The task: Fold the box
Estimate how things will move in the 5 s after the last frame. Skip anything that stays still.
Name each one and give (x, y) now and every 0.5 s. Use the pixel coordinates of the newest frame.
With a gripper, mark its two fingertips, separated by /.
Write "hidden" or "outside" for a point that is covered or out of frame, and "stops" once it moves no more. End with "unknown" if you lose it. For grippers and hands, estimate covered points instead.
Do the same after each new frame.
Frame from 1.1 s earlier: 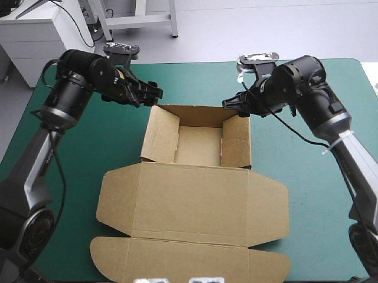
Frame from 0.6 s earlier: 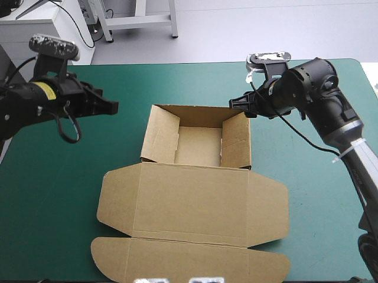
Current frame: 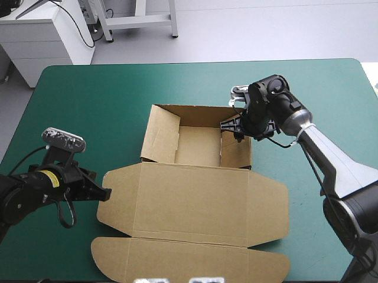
brown cardboard box: (193, 200) (196, 204) (238, 196) (282, 187) (325, 179) (328, 180) stops
left gripper: (92, 174)/(95, 176) (93, 214)/(96, 217) (93, 219)/(96, 222) (93, 223)/(96, 225) (93, 227)/(96, 229) (93, 227)/(96, 229) (95, 226)/(97, 228) stops
right gripper: (239, 141)/(254, 139) (243, 145)/(248, 145) outside outside outside outside outside (340, 170)/(361, 169) (338, 204)/(347, 204) (327, 220)/(332, 220) (320, 225)/(324, 225)

